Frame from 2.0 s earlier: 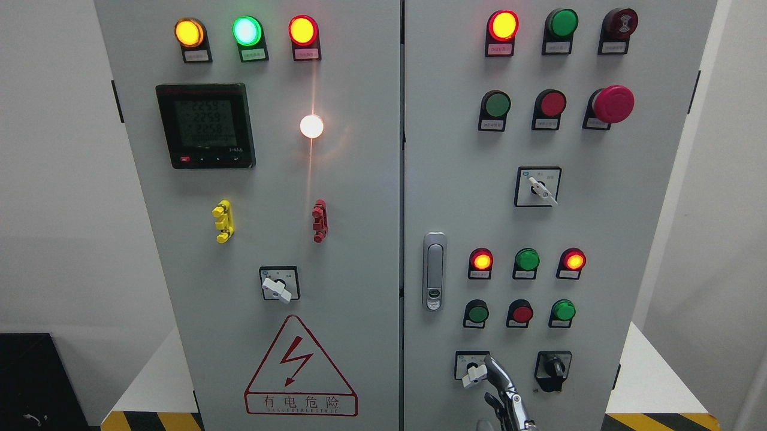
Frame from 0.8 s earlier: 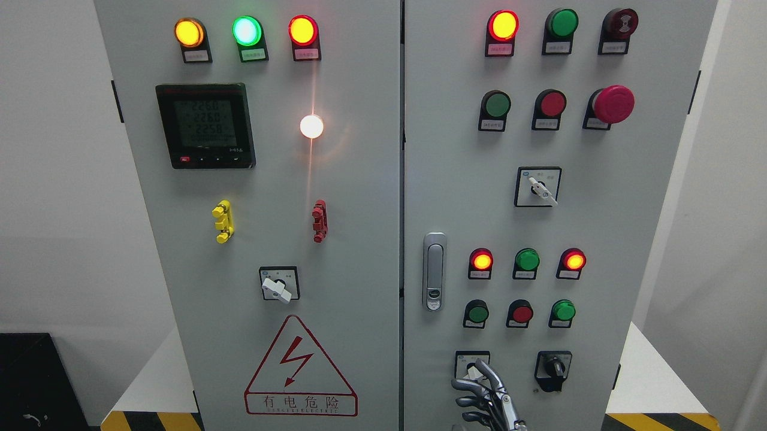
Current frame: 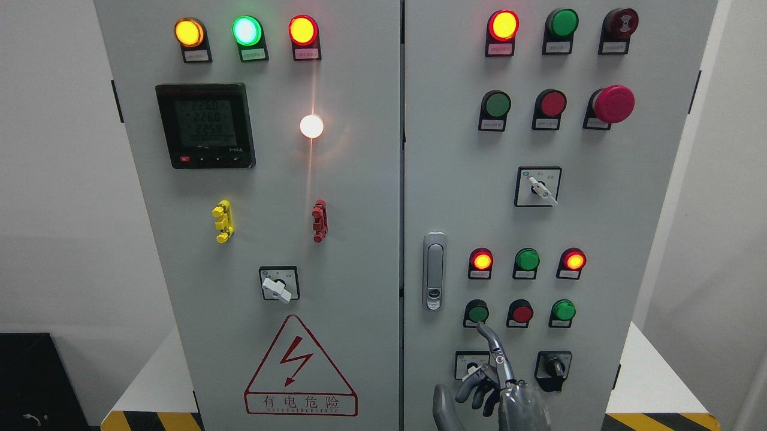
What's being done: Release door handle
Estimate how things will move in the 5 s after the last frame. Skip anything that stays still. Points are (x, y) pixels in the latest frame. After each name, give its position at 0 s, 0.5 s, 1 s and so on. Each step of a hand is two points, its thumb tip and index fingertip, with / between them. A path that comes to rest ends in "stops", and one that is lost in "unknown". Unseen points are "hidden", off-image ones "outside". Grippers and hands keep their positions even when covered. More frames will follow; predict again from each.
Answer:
five-fingered robot hand: (441, 387)/(478, 324) (427, 376)/(466, 310) (417, 366)/(451, 302) (414, 364)/(442, 302) (411, 360)/(439, 298) (409, 356)/(435, 295) stops

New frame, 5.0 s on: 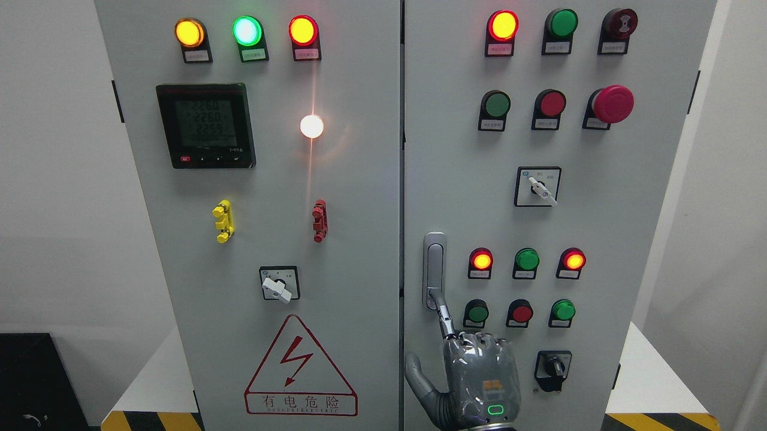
five-fingered robot hand: (410, 353)/(433, 292) (411, 356)/(434, 292) (411, 357)/(434, 292) (410, 359)/(433, 293) (409, 362)/(433, 296) (409, 364)/(433, 297) (409, 366)/(434, 298) (410, 369)/(434, 299) (410, 368)/(434, 299) (411, 366)/(434, 301) (411, 364)/(434, 311)

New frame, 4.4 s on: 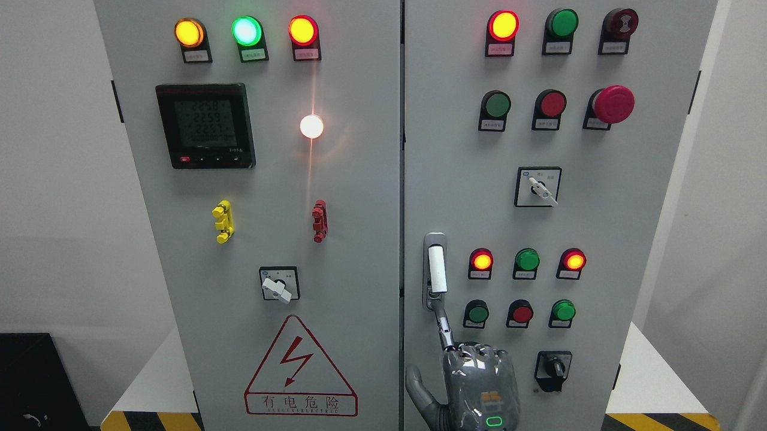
five-fingered robot hand: (411, 366)/(434, 299) (411, 364)/(434, 309) (411, 362)/(434, 319) (412, 360)/(435, 330) (413, 360)/(437, 343) (414, 355)/(445, 354) (416, 342)/(454, 352) (418, 327)/(459, 341) (418, 318)/(461, 333) (416, 311)/(460, 326) (417, 307)/(460, 320)

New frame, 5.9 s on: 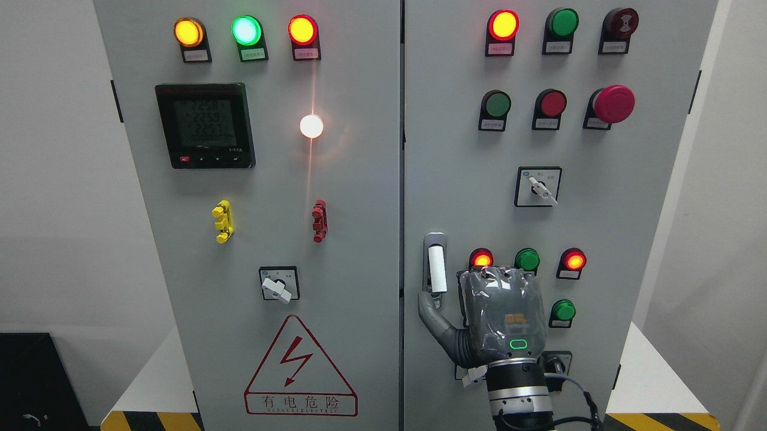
five-fingered robot hand: (424, 293)/(464, 311) (425, 290)/(465, 309) (425, 289)/(465, 309) (426, 289)/(465, 309) (427, 289)/(465, 309) (428, 287)/(467, 309) (429, 286)/(467, 309) (431, 285)/(469, 308) (434, 285)/(471, 307) stops

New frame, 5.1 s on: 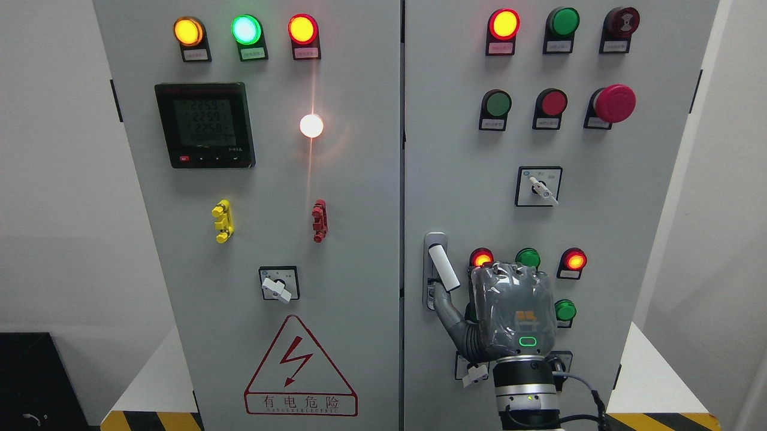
five-fingered robot hand: (439, 285)/(476, 305) (441, 284)/(477, 304) (443, 283)/(478, 303) (445, 282)/(480, 302) (448, 282)/(481, 301) (450, 281)/(483, 300) (452, 280)/(486, 299) (455, 277)/(488, 296) (457, 275)/(490, 294) stops

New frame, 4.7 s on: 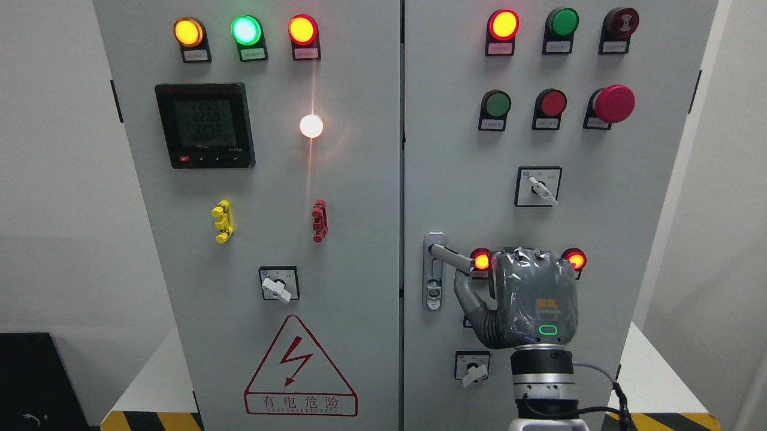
five-fingered robot hand: (460, 272)/(493, 291) (460, 272)/(493, 291) (461, 271)/(494, 291) (462, 270)/(494, 290) (463, 269)/(495, 290) (463, 269)/(495, 289) (463, 269)/(496, 289) (464, 276)/(495, 298) (461, 294)/(490, 306) (462, 312)/(486, 300) (469, 316)/(488, 289)

